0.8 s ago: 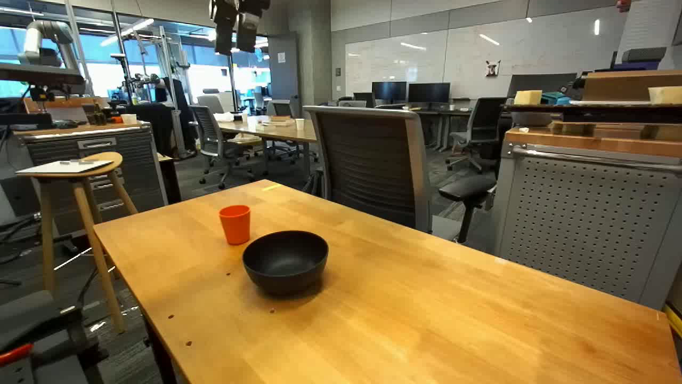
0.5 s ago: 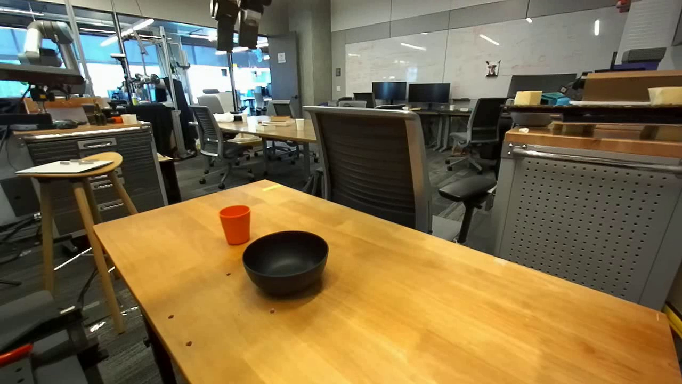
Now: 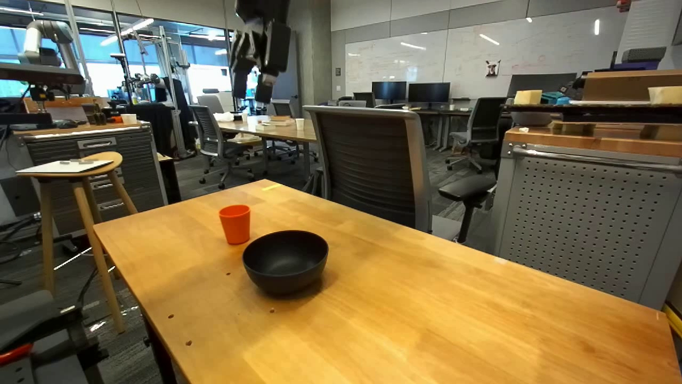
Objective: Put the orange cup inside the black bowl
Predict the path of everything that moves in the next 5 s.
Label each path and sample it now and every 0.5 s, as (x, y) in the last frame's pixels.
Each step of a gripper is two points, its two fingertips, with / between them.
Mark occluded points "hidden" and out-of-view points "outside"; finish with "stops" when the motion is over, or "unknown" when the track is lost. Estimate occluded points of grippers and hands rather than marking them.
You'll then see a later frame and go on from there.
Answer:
orange cup: (235, 224) (235, 224) (235, 224) (235, 224) (234, 224) (233, 225) (226, 226) (257, 202) (276, 192) (273, 223) (269, 250)
gripper: (263, 101)/(240, 99) (262, 158)/(238, 152) (257, 189)/(236, 179) (252, 209)/(231, 196) (246, 225)/(226, 212) (236, 230)/(225, 224) (232, 228)/(230, 227) (263, 205)/(261, 205) (284, 183)/(283, 183) (266, 230)/(265, 229) (274, 255)/(273, 254)

